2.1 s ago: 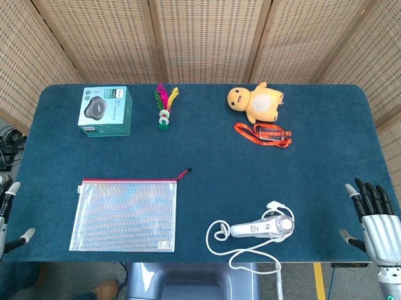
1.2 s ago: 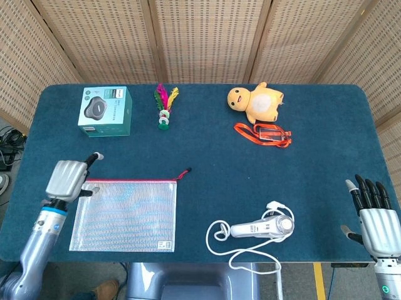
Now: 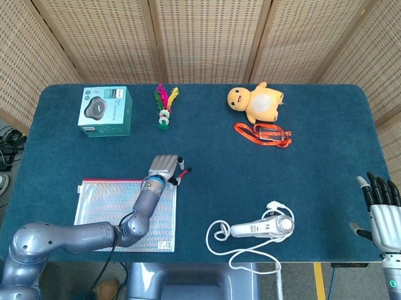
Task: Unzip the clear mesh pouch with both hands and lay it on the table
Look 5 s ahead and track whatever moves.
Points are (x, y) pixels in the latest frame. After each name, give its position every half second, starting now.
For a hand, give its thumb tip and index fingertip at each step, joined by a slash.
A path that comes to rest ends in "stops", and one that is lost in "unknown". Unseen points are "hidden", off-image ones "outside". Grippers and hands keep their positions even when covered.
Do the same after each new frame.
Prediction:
clear mesh pouch with red zipper: (125, 216) (125, 216) (125, 216) (125, 216) (126, 215) (131, 213) (140, 206) (149, 200) (154, 198) (156, 198) (158, 198)
left robot hand: (180, 178)/(182, 168) (182, 177)/(185, 169) (185, 179)/(187, 171) (187, 177)/(187, 174) (187, 176)/(188, 173) (188, 170)/(189, 167) (186, 162)/(187, 159) (187, 156)/(188, 153) (190, 155)/(191, 152) (194, 156)/(195, 153) (196, 157)/(198, 154)
right robot hand: (351, 223)/(358, 177) (349, 224)/(356, 178) (350, 224)/(357, 178) (350, 224)/(358, 178) (350, 224)/(358, 178) (343, 217)/(349, 171) (307, 195)/(306, 152) (259, 188)/(254, 155) (226, 185)/(224, 162) (206, 182)/(206, 165) (194, 178)/(196, 162)

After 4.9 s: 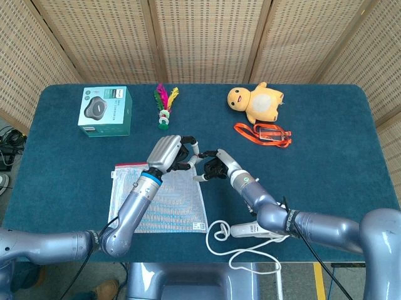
clear mesh pouch with red zipper: (157, 198) (159, 197) (159, 197) (161, 196) (165, 195) (174, 190) (178, 177) (188, 161) (194, 157) (192, 153) (188, 154)
left robot hand: (196, 157)/(197, 154) (197, 157)/(199, 154) (198, 158)/(199, 155) (195, 157)/(196, 154) (185, 153)/(187, 150) (168, 149)/(169, 146) (146, 143)/(147, 140) (119, 137)/(121, 134) (112, 137)/(113, 134) (113, 138)/(114, 126) (111, 143)/(106, 106)
right robot hand: (194, 178)/(196, 162) (192, 176)/(196, 161) (197, 173)/(197, 161) (198, 172)/(197, 162) (199, 170)/(197, 161) (203, 161)/(200, 152) (213, 152)/(210, 143) (235, 141)/(233, 132) (244, 139)/(243, 129) (243, 141)/(249, 121) (246, 151)/(262, 112)

